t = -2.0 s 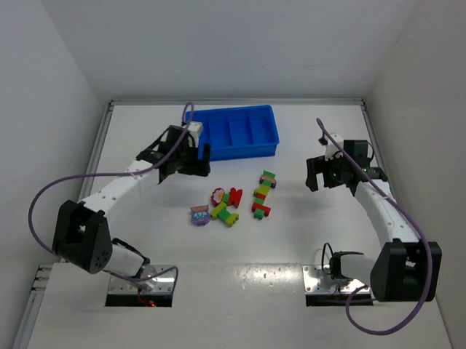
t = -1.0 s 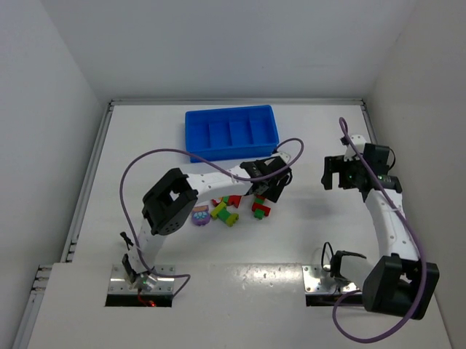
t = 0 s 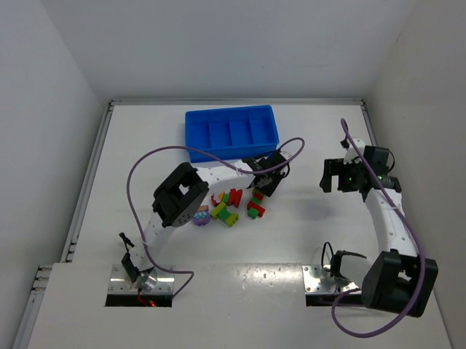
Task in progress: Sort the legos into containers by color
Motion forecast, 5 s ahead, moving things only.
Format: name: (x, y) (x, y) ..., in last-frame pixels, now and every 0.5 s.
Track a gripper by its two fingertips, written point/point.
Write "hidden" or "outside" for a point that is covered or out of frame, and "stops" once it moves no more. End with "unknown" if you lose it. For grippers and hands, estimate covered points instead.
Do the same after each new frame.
small green brick: hidden hidden (275, 190) (281, 186) (286, 183) (290, 180) (294, 176) (292, 174) (288, 174) (284, 175) (283, 176)
small purple and tan brick: hidden (267, 192) (270, 194) (277, 190) (282, 188) (285, 184) (288, 180) (286, 179) (282, 180) (279, 182) (279, 184)
lime, red and green brick stack: (257, 196) (246, 201) (247, 202) (253, 200) (257, 199) (254, 203) (252, 207) stops
long red brick: (256, 209) (241, 211) (240, 211) (246, 209) (250, 208) (250, 214) (249, 220) stops
small green brick: (253, 213) (236, 214) (235, 215) (241, 212) (245, 211) (245, 218) (245, 225) stops
lime and green brick stack: (224, 214) (212, 214) stops
robot's left gripper: (262, 187)/(269, 192) (256, 190)/(261, 197) (263, 192)/(267, 199) (272, 188)/(276, 195) (271, 185)/(275, 193) (262, 190)/(267, 197) (256, 180)/(267, 193) (275, 177)/(278, 185) (277, 186)/(278, 190) stops
robot's right gripper: (320, 184)/(345, 181) (299, 184)/(315, 188) (288, 180)/(298, 183) (283, 177)/(289, 180) (283, 176)/(284, 178) (296, 170)/(297, 173) (294, 172)/(296, 175) (293, 170)/(293, 172) (284, 171)/(284, 171) (283, 173)/(283, 173) (282, 175)/(282, 175)

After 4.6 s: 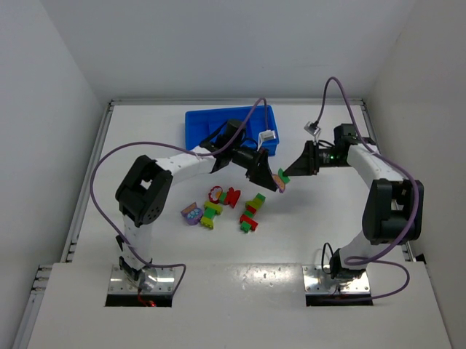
small green brick: (284, 175) (283, 176) (283, 170) (279, 140) (273, 121) (264, 119) (262, 117) (262, 120) (260, 123) (259, 125) (258, 127)
small purple and tan brick: (279, 182) (279, 184) (275, 181) (256, 145) (242, 123) hidden hidden hidden hidden hidden (242, 127)
robot's left gripper: (277, 186)/(277, 189) (277, 187)/(276, 189) (273, 192)/(273, 194) (255, 171)/(258, 175) (236, 120)/(243, 124) (234, 121)/(241, 124) (233, 117)/(240, 121) (233, 118)/(240, 122) (231, 116)/(243, 122) (225, 112)/(238, 118) (209, 151)/(219, 158)
robot's right gripper: (283, 174)/(283, 173) (282, 175)/(282, 174) (285, 169)/(285, 168) (290, 152)/(291, 151) (272, 117)/(276, 117) (264, 114)/(269, 114) (260, 117)/(265, 116) (261, 116)/(267, 116) (257, 115)/(268, 113) (264, 116)/(276, 111) (278, 193)/(276, 179)

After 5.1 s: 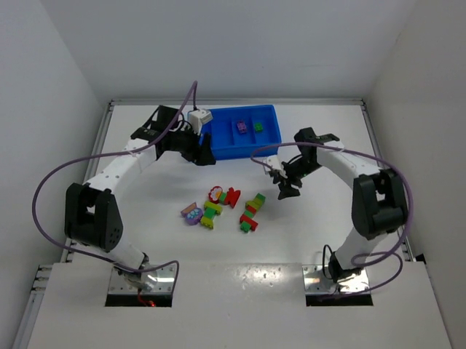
small green brick: (261, 198) (261, 198) (261, 198) hidden hidden hidden hidden (256, 195) (250, 193) (245, 193) (245, 193)
small lime brick: (257, 201) (257, 201) (256, 201) (256, 201) (256, 201) hidden hidden (252, 198) (247, 196) (242, 196) (240, 196)
lime, red and green brick stack: (251, 209) (251, 209) (251, 209) (250, 209) (250, 209) (250, 209) (251, 211) (247, 206) (240, 202) (235, 201) (234, 202)
long red brick: (249, 222) (249, 222) (250, 222) (250, 222) (250, 222) (250, 222) (250, 224) (243, 218) (234, 214) (229, 213) (229, 214)
small green brick: (245, 227) (246, 227) (246, 227) (247, 228) (247, 228) (247, 228) (246, 229) (239, 222) (230, 218) (225, 217) (224, 218)
robot's left gripper: (206, 156)/(216, 162) (196, 156)/(206, 162) (195, 157)/(205, 163) (195, 157)/(205, 163) (196, 159)/(206, 165) (196, 160)/(206, 166) (196, 161)/(206, 167) (208, 184)/(214, 187) (230, 179)/(234, 181) (238, 189)/(242, 192) (242, 191)/(244, 192)
robot's right gripper: (278, 198)/(273, 184) (270, 208)/(258, 193) (265, 204)/(255, 192) (266, 205)/(254, 193) (264, 204)/(253, 192) (262, 202)/(253, 194) (261, 203)/(254, 197) (265, 202)/(260, 196) (256, 196)/(251, 190) (250, 195)/(245, 189) (249, 196)/(244, 189)

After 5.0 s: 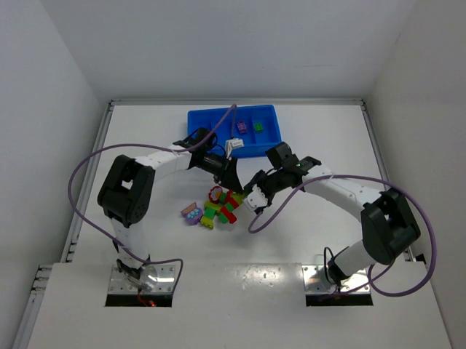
small green brick: (245, 193) hidden (248, 194) hidden hidden hidden hidden (264, 132) stops
small lime brick: (240, 196) (241, 195) (243, 196) hidden hidden hidden hidden hidden hidden hidden (226, 127)
lime, red and green brick stack: (234, 202) (235, 201) (237, 203) (242, 217) stops
long red brick: (229, 214) (231, 212) (232, 215) (237, 229) stops
small green brick: (224, 218) (226, 216) (228, 219) (232, 233) stops
robot's left gripper: (242, 191)/(244, 192) (243, 191)/(245, 194) (245, 192)/(247, 196) (247, 198)/(249, 201) (246, 201)/(247, 203) (232, 192)/(233, 195) (220, 170)/(224, 174) (217, 129)/(224, 133) (217, 123)/(224, 126) (214, 119)/(231, 126) (184, 108)/(204, 114)
robot's right gripper: (249, 196)/(244, 189) (252, 194)/(247, 187) (252, 196)/(248, 189) (247, 188)/(243, 181) (247, 188)/(243, 181) (260, 178)/(257, 170) (255, 105)/(259, 99) (262, 126)/(269, 120) (260, 122)/(275, 109) (268, 138)/(277, 122) (263, 208)/(254, 186)

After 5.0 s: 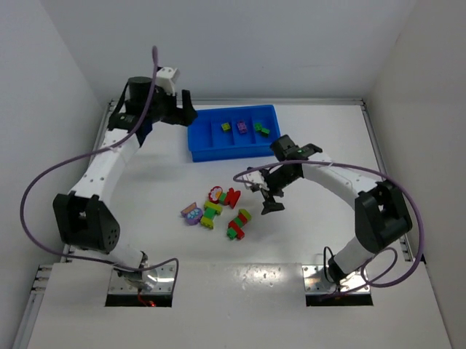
lime, red and green brick stack: (242, 217) (242, 217) hidden hidden hidden (232, 187) hidden hidden hidden (254, 198) (254, 197)
long red brick: (237, 229) (237, 229) (237, 230) (236, 232) (235, 227) (224, 188) (225, 177) (223, 175) (215, 169) (217, 169) (225, 172)
small green brick: (232, 233) (232, 233) (232, 233) (231, 235) (229, 230) (217, 186) (218, 174) hidden (208, 167) (212, 168) (221, 171)
robot's left gripper: (177, 109)/(198, 115) (163, 134)/(183, 136) (160, 134)/(180, 136) (159, 136)/(178, 138) (164, 140)/(182, 142) (206, 167)/(213, 170) (217, 172)/(221, 173) (220, 173)/(222, 174) (209, 169)/(211, 169) (214, 169)/(216, 170) (222, 172)/(223, 174)
robot's right gripper: (261, 213)/(251, 190) (247, 228)/(236, 213) (242, 228)/(233, 216) (242, 228)/(237, 221) (241, 228)/(237, 221) (229, 183)/(229, 174) (231, 176)/(232, 167) (230, 172)/(232, 164) (253, 179)/(256, 171) (249, 197)/(255, 183) (229, 167)/(233, 159)

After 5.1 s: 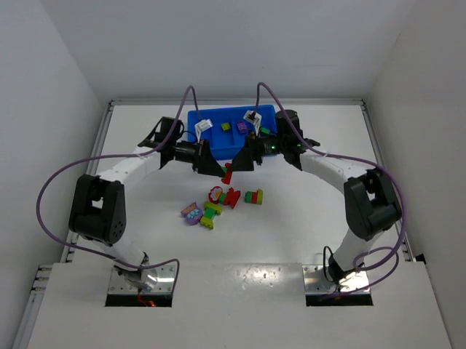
long red brick: (227, 173) (235, 177) (251, 179) (275, 181) (279, 180) (236, 154) (198, 132) (203, 130) stops
small green brick: (223, 172) (221, 167) (229, 145) (263, 130) (265, 139) hidden hidden hidden hidden (265, 139) (265, 139)
robot's left gripper: (225, 173)/(226, 174) (227, 173)/(228, 175) (220, 141)/(223, 144) (267, 129)/(272, 132) (261, 123)/(276, 131) (159, 66)/(183, 67) (124, 125)/(149, 125) (137, 136)/(160, 139) (211, 174)/(222, 188) (241, 183)/(246, 199) (255, 187)/(258, 205)
robot's right gripper: (228, 168)/(232, 161) (230, 167)/(231, 165) (250, 168)/(252, 165) (277, 172)/(280, 168) (281, 173)/(285, 169) (236, 142)/(239, 139) (193, 125)/(198, 121) (195, 136)/(207, 125) (254, 121)/(271, 107) (296, 155)/(314, 143) (308, 157)/(328, 146)

